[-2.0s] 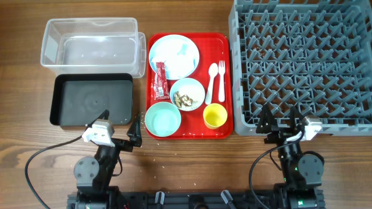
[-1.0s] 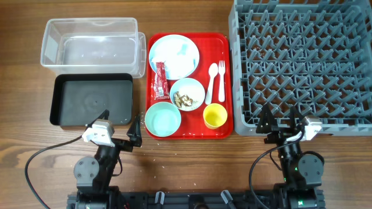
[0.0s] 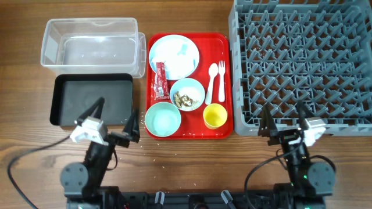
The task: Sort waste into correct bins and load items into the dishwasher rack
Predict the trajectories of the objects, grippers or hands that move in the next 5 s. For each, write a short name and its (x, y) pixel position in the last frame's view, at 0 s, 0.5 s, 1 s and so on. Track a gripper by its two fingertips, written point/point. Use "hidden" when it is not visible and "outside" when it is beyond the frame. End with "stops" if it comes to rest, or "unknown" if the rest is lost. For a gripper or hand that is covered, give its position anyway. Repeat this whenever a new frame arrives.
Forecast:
red wrapper: (161, 81) (161, 81) (161, 81) (161, 81) (163, 82) (158, 69) (131, 48) (108, 51) (109, 59) hidden hidden
crumpled white napkin: (176, 59) (176, 59) (176, 59) (177, 59) (180, 60) (176, 42) (138, 16) (90, 31) (91, 50) (88, 52) (87, 52)
robot's left gripper: (103, 98)/(135, 106) (114, 40)/(144, 42) (156, 48)/(182, 50) (154, 59)/(175, 60) (165, 63)/(178, 64) (172, 61)/(172, 61) (111, 14)/(111, 14) (84, 37)/(84, 37) (88, 50)/(86, 22) (112, 28)/(141, 18) (170, 69)/(194, 73)
robot's right gripper: (265, 105)/(297, 100) (266, 90)/(300, 85) (258, 91)/(289, 87) (257, 93)/(287, 91) (257, 93)/(286, 92) (256, 95)/(286, 93) stops

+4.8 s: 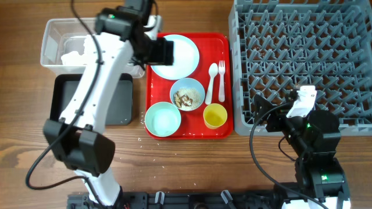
light blue bowl: (187, 94) (187, 94) (188, 94) (188, 91) (184, 91) (154, 89) (108, 82) (103, 89) (103, 79) (101, 75) (101, 74)
rice and food scraps: (186, 98) (186, 98) (187, 98) (187, 96) (184, 96) (151, 93) (102, 84) (96, 105) (98, 105) stops
robot's left gripper: (148, 61)/(174, 62) (196, 78)/(217, 81) (201, 84)/(212, 83) (204, 90)/(206, 90) (201, 93)/(202, 93) (187, 76)/(187, 76) (122, 72)/(122, 72) (105, 78)/(105, 78) (99, 65)/(99, 65) (92, 61)/(92, 61) (91, 60)/(91, 60)
robot's right gripper: (256, 96)/(285, 95) (256, 96)/(284, 97) (255, 100)/(283, 101) (255, 100)/(283, 101) (255, 100)/(283, 101) (255, 99)/(283, 100) (255, 99)/(283, 100) (255, 103)/(282, 104) stops

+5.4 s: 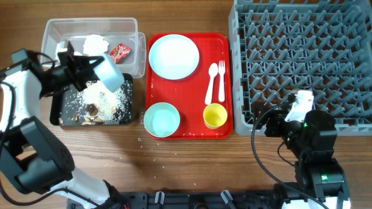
light blue bowl: (109, 73) (157, 62) (183, 87) (187, 92) stops
yellow cup: (215, 116) (215, 116) (215, 116) (215, 116) (215, 116) (215, 116) (215, 114) (218, 113) (219, 105) (210, 77) (203, 58)
robot's left gripper: (104, 59)/(104, 59) (172, 57)/(172, 57) (198, 92)/(199, 93) (183, 96)/(193, 96) (151, 71)/(163, 69) (174, 74)/(185, 74) (202, 101)/(212, 102) (206, 107)/(213, 108) (213, 114)/(213, 114) (194, 78)/(194, 78) (190, 64)/(190, 64)
robot's right gripper: (254, 103)/(282, 105) (254, 103)/(282, 105) (254, 103)/(282, 105) (254, 103)/(282, 105) (251, 98)/(272, 100) (238, 71)/(264, 75) (253, 76)/(279, 83) (253, 76)/(280, 83) (253, 78)/(280, 84) (247, 72)/(272, 76) (224, 64)/(232, 54)

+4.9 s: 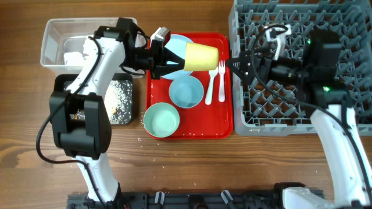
yellow cup: (201, 57) (205, 60) (203, 61) (206, 62) (222, 61) (239, 66) (269, 102) (263, 102) (260, 94) (258, 86) (249, 91)
mint green bowl: (162, 120) (162, 120) (162, 120) (162, 120) (162, 120) (162, 120) (162, 120) (158, 119) (155, 118) stops
robot's left gripper: (188, 64)/(188, 64) (193, 66)/(193, 66) (193, 66)/(193, 65) (192, 65)/(192, 65) (193, 67)/(193, 63) (190, 72)/(192, 69) (163, 80)/(170, 79) (158, 80)/(166, 79) stops
robot's right gripper: (226, 63)/(238, 55) (215, 67)/(219, 56) (212, 66)/(215, 58) (209, 68)/(211, 60) (214, 65)/(217, 58) (246, 73)/(255, 77) (269, 102)/(287, 106) (257, 101)/(275, 104) (254, 95)/(271, 99) (255, 81)/(272, 84) (248, 88)/(269, 92)

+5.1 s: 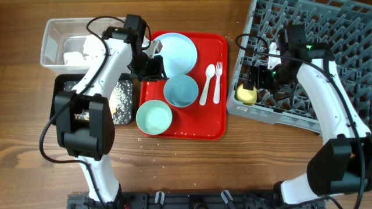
yellow cup: (246, 93) (246, 93) (246, 93) (246, 93) (246, 93) (246, 94) (247, 95) (252, 101) (257, 107) (260, 110) (260, 110)
robot's left gripper: (158, 80)/(166, 79) (158, 80)/(166, 79) (158, 79)/(167, 78) (158, 79)/(167, 78) (157, 79)/(167, 78) (144, 72)/(156, 70) (129, 65)/(144, 61) (128, 65)/(144, 61) (128, 65)/(144, 61) (128, 65)/(145, 60) (104, 56)/(132, 48)
robot's right gripper: (244, 87)/(271, 92) (243, 92)/(270, 97) (235, 87)/(261, 90) (239, 92)/(265, 96) (227, 72)/(253, 72) (208, 82)/(233, 81) (204, 86)/(229, 86) (207, 95)/(232, 95) (211, 95)/(237, 95) (211, 92)/(237, 92) (189, 82)/(207, 82)

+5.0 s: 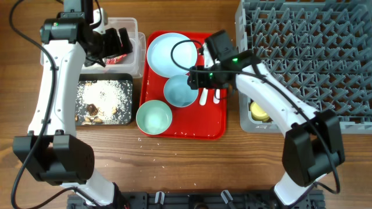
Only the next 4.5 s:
light blue bowl: (181, 91) (183, 91) (191, 84) (222, 59) (258, 31) (285, 7) (278, 5) (267, 18) (259, 28) (257, 29)
robot's right gripper: (189, 82)/(207, 82) (197, 92)/(201, 92) (205, 92)/(205, 92) (283, 28)/(283, 28) outside (293, 7)/(293, 7) (286, 8)/(286, 7) (268, 14)/(286, 10) (239, 17)/(262, 10) (173, 78)/(198, 73)

